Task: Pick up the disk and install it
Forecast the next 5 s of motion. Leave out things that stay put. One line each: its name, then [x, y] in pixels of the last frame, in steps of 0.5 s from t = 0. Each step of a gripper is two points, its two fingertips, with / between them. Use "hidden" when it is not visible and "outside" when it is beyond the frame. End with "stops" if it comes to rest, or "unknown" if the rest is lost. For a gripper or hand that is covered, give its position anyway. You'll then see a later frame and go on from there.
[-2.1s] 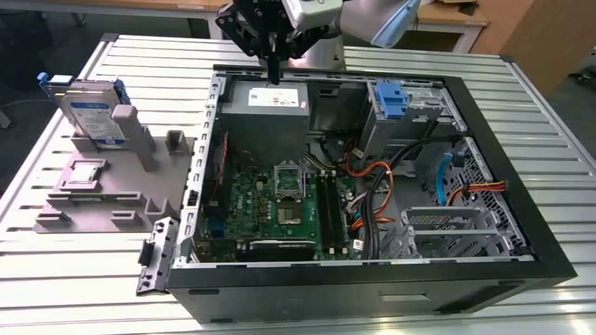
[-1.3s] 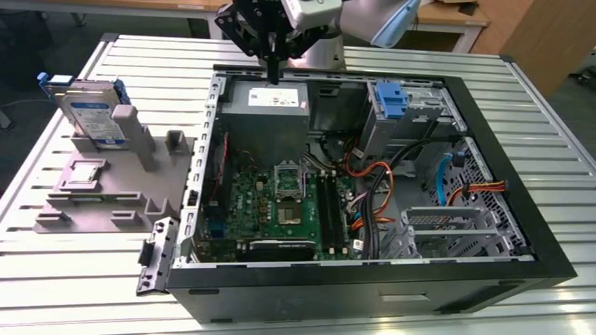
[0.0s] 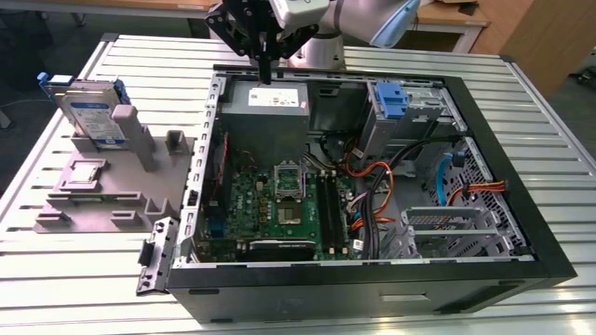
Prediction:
gripper: [268, 82]/[268, 82] [268, 82]/[268, 82] [267, 82]/[267, 82] [263, 82]/[263, 82] [260, 82]/[260, 82] [260, 82]/[260, 82] [259, 82]/[259, 82] [257, 82]/[257, 82] stops

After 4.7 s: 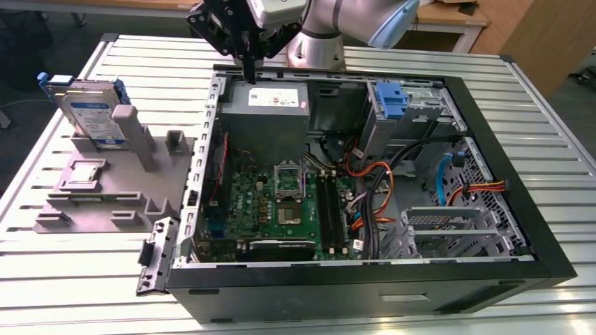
gripper: [254, 82]/[254, 82] [253, 82]/[253, 82] [252, 82]/[252, 82] [251, 81]/[251, 81] [248, 80]/[248, 80] [244, 80]/[244, 80] stops

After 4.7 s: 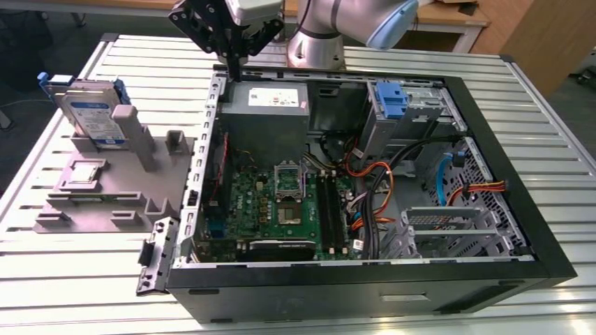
gripper: [240, 80]/[239, 80] [239, 80]/[239, 80] [236, 79]/[236, 79] [232, 78]/[232, 78] [226, 78]/[226, 78] [223, 77]/[223, 77] [221, 77]/[220, 77] [219, 77]/[219, 77] stops

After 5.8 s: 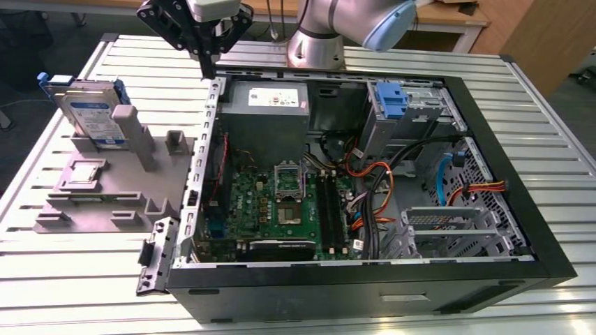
gripper: [214, 77]/[214, 77] [213, 77]/[213, 77] [212, 77]/[212, 77] [211, 77]/[211, 77] [210, 76]/[210, 76] [207, 74]/[207, 74] [202, 73]/[202, 73] [196, 71]/[196, 71] stops

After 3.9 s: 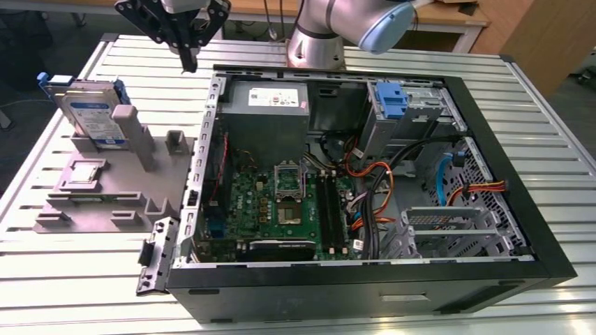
gripper: [195, 71]/[195, 71] [195, 71]/[194, 71] [194, 71]/[194, 71] [191, 71]/[191, 71] [189, 71]/[188, 71] [186, 71]/[185, 71] [183, 71]/[183, 71] [179, 71]/[179, 71] [176, 71]/[176, 71] [173, 71]/[173, 71] [170, 71]/[170, 71]

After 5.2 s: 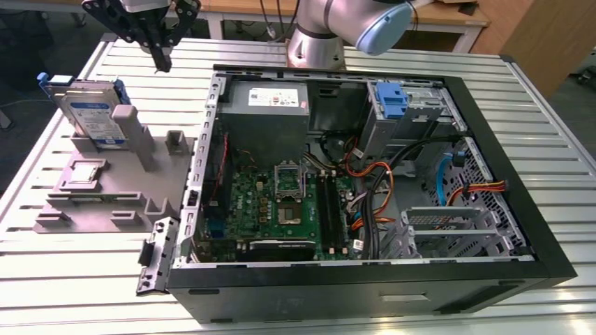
gripper: [168, 71]/[168, 71] [165, 71]/[165, 71] [163, 71]/[162, 71] [162, 71]/[162, 71] [162, 71]/[162, 71] [161, 71]/[161, 71] [156, 69]/[156, 69] [149, 68]/[149, 68] [143, 67]/[143, 67] stops

